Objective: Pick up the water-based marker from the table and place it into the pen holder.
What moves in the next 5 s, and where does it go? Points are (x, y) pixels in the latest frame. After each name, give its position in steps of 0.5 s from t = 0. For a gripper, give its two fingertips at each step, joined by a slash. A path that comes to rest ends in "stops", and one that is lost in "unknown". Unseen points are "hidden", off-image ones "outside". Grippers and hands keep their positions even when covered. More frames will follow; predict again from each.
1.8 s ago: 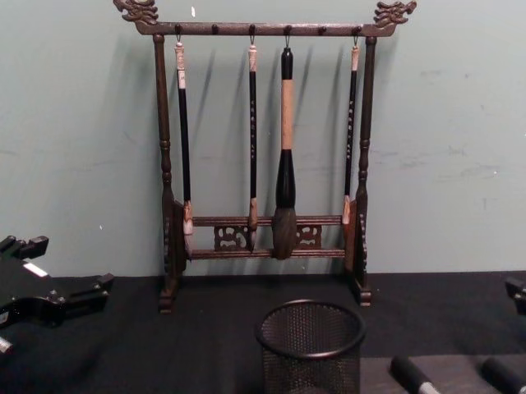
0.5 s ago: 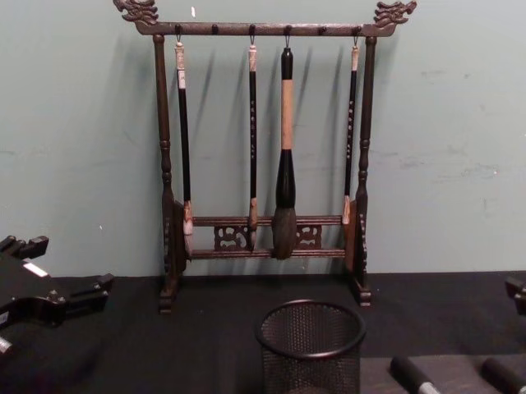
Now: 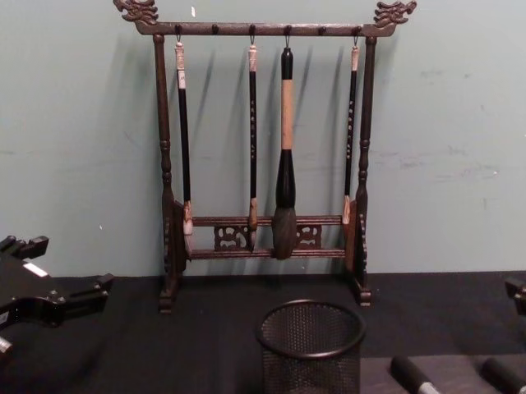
robot's right gripper: (514, 286)/outside (514, 286)/outside (520, 292)/outside (514, 320)/outside (499, 366)/outside outside outside outside outside outside (514, 386)/outside

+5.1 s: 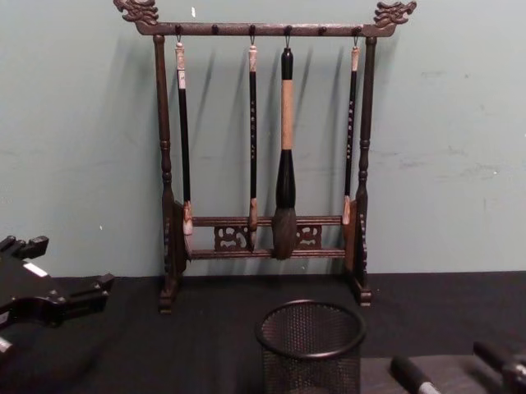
black-capped silver marker: (511, 370) (494, 301) (414, 251) (361, 234) (319, 245) (292, 252) (281, 255) (290, 300) (302, 345) stops
robot's right gripper: (512, 379)/outside (473, 294)/(486, 288) (389, 234)/(401, 228) (331, 216)/(343, 209) (281, 225)/(294, 218) (259, 236)/(271, 228) (251, 239)/(263, 231) (245, 240)/(264, 228) (231, 250)/(278, 219) (271, 255)/(322, 222) (336, 254)/(391, 225)

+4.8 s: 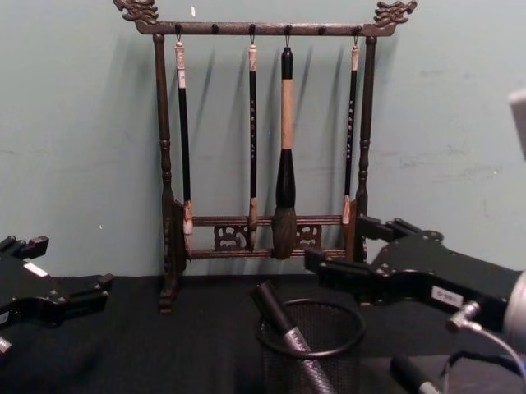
black-capped silver marker: (417, 381) (417, 381) (417, 381) (417, 381) (417, 381) (417, 381) (417, 381) (417, 381) (419, 381) (424, 379) (429, 377)
robot's right gripper: (310, 257)/(363, 225) (362, 259)/(420, 232) (383, 275)/(444, 253) (393, 302)/(454, 280) (386, 345)/(446, 322) (377, 368)/(436, 346) (375, 380)/(433, 356) (374, 382)/(432, 358) (385, 376)/(420, 362) (397, 372)/(412, 366) (397, 372)/(411, 366)

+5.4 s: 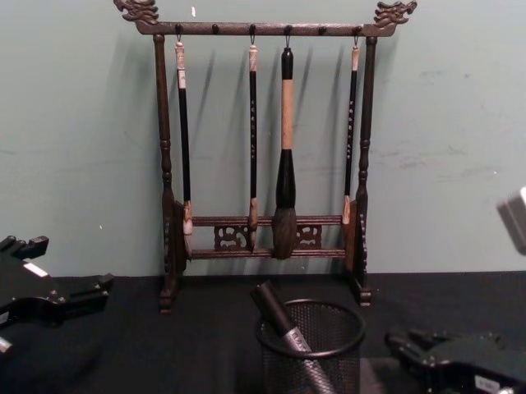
black-capped silver marker: (433, 376) (451, 346) (447, 310) (442, 274) (432, 253) (393, 248) (349, 246) (318, 246) (307, 252) (315, 258) (312, 265)
robot's right gripper: (397, 347)/(412, 341) (404, 299)/(419, 293) (396, 263)/(411, 258) (390, 217)/(404, 213) (386, 204)/(401, 200) (351, 202)/(365, 198) (301, 198)/(315, 194) (274, 201)/(288, 196) (259, 210)/(272, 204) (266, 213)/(279, 206) (260, 227)/(274, 219)

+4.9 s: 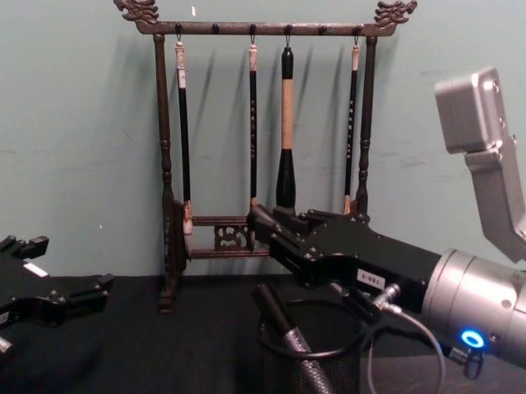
black-capped silver marker: (314, 265) (307, 266) (301, 266) (291, 299) (298, 355) stops
robot's right gripper: (262, 225)/(275, 217) (254, 226)/(267, 218) (248, 226)/(262, 218) (244, 228)/(265, 215) (230, 237)/(276, 207) (229, 241)/(283, 207) (258, 244)/(312, 211) (317, 232)/(373, 206) (372, 235)/(431, 216) (396, 270)/(454, 252) (398, 298)/(456, 282)

